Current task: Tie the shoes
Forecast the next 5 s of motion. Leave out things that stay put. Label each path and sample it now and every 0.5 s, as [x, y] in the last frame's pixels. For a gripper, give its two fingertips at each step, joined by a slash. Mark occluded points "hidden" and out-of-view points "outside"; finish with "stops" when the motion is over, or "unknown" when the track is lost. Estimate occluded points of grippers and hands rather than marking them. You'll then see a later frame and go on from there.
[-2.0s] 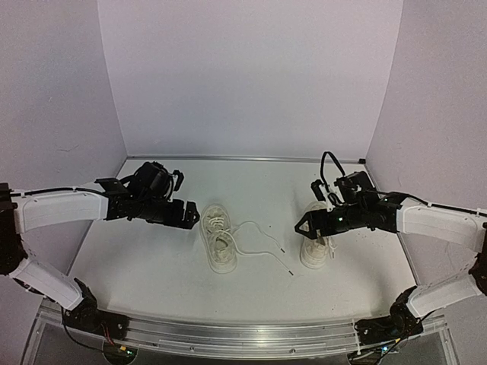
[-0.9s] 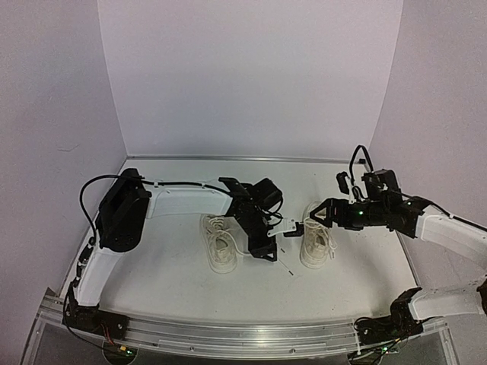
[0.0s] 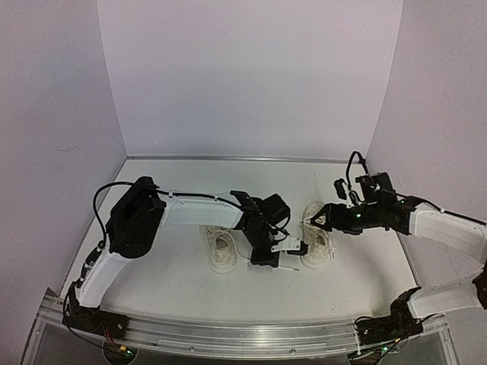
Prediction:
white lace-up sneaker: [218, 238] [218, 238] [218, 238] [218, 238] [218, 238] [218, 238] [219, 238] [227, 243] [239, 250] [248, 255] [248, 257]
left gripper: [275, 267]/[275, 265] [261, 215]/[261, 214] [219, 196]/[219, 194] [204, 192]/[204, 191] [197, 191]/[197, 189] [189, 185]/[189, 184] [192, 181]/[192, 179] [192, 181]/[192, 179] [193, 181]/[193, 179] [194, 186]/[194, 184] [199, 204]/[199, 202]
right gripper: [311, 224]/[310, 219] [301, 212]/[300, 208] [279, 241]/[272, 235] [274, 253]/[268, 248] [288, 228]/[287, 226] [302, 188]/[302, 186] [309, 188]/[309, 186] [314, 182]/[314, 180] [319, 177]/[319, 175] [313, 176]/[313, 174] [274, 187]/[274, 184]

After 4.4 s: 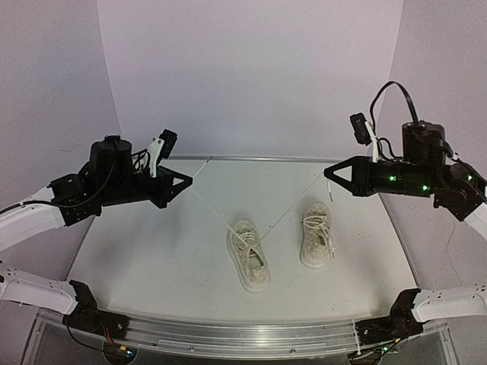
left gripper: [193, 181]/[193, 179] [198, 199]/[198, 197] [202, 217]/[202, 215] [207, 235]/[207, 232] [213, 239]/[213, 237] [215, 237]/[215, 235] [212, 230]/[212, 229] [215, 234]/[215, 232] [226, 238]/[226, 236] [236, 249]/[236, 247] [240, 239]/[240, 237]
right gripper: [323, 173]/[323, 171] [285, 184]/[284, 181] [246, 195]/[246, 191] [207, 205]/[207, 201] [232, 224]/[230, 220] [245, 238]/[242, 233] [243, 244]/[240, 240] [247, 240]/[245, 237] [249, 240]/[247, 237] stops

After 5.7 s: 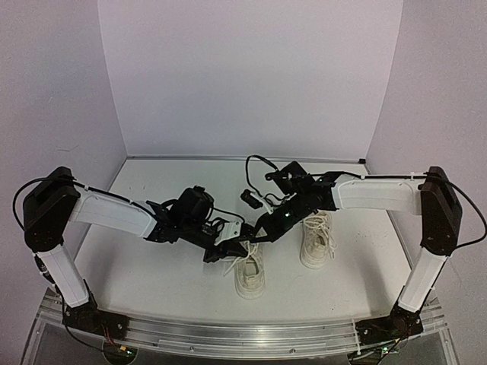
left gripper: [248, 255]/[248, 252] [253, 259]/[253, 257] [261, 263]/[261, 261] [257, 256]/[257, 254] [257, 256]/[257, 254] [252, 252]/[251, 246] [232, 248]/[233, 241] [222, 256]/[224, 251] [228, 273]/[231, 266] [226, 275]/[228, 273] [197, 248]/[198, 246]
right gripper: [250, 242]/[249, 240] [250, 242]/[249, 240] [250, 246]/[248, 240] [273, 248]/[271, 243] [269, 257]/[267, 254] [269, 259]/[267, 257] [271, 257]/[270, 255] [274, 255]/[273, 253] [275, 255]/[273, 253] [278, 255]/[277, 253] [303, 247]/[302, 245]

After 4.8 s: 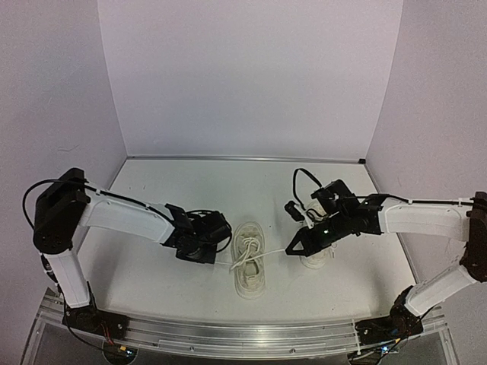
left gripper: [212, 263]/[214, 262] [174, 225]/[175, 224] [165, 235]/[167, 233] [166, 244]/[168, 242] [177, 232]/[179, 220] [189, 242]/[203, 226] [198, 271]/[221, 261] [213, 265]/[231, 262] [230, 256]/[233, 254] [236, 242]/[236, 241] [245, 242]/[245, 240]
right gripper: [286, 253]/[285, 251] [327, 238]/[326, 236] [344, 252]/[343, 249] [348, 260]/[347, 258] [340, 247]/[328, 236] [329, 234]/[312, 221] [323, 242]/[303, 230] [323, 246]/[301, 234] [322, 247]/[301, 236] [320, 252]/[299, 242] [300, 250]/[287, 243]

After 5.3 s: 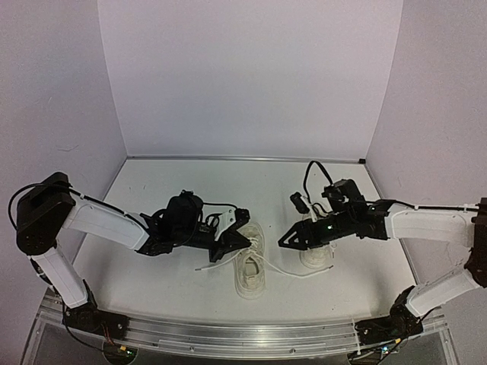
right gripper: [283, 247]/[278, 243] [258, 246]/[255, 242] [251, 246]/[250, 244] [252, 246]/[251, 244] [252, 246]/[252, 243] [252, 246]/[251, 244] [251, 244]/[250, 242] [252, 242]/[251, 240] [254, 241]/[253, 239] [256, 239]/[256, 236] [270, 238]/[268, 234]

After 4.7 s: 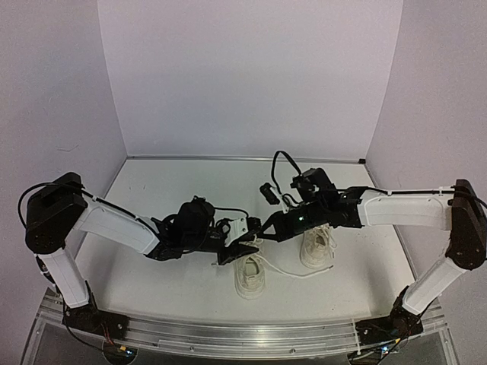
right gripper: [257, 237]/[256, 235] [276, 238]/[273, 233] [303, 261]/[298, 255] [316, 274]/[309, 267] [313, 272]/[307, 267] [309, 266]/[305, 263] [312, 263]/[308, 259] [312, 275]/[308, 271] [317, 282]/[314, 278] [311, 278]/[308, 275] [306, 275]/[303, 272]

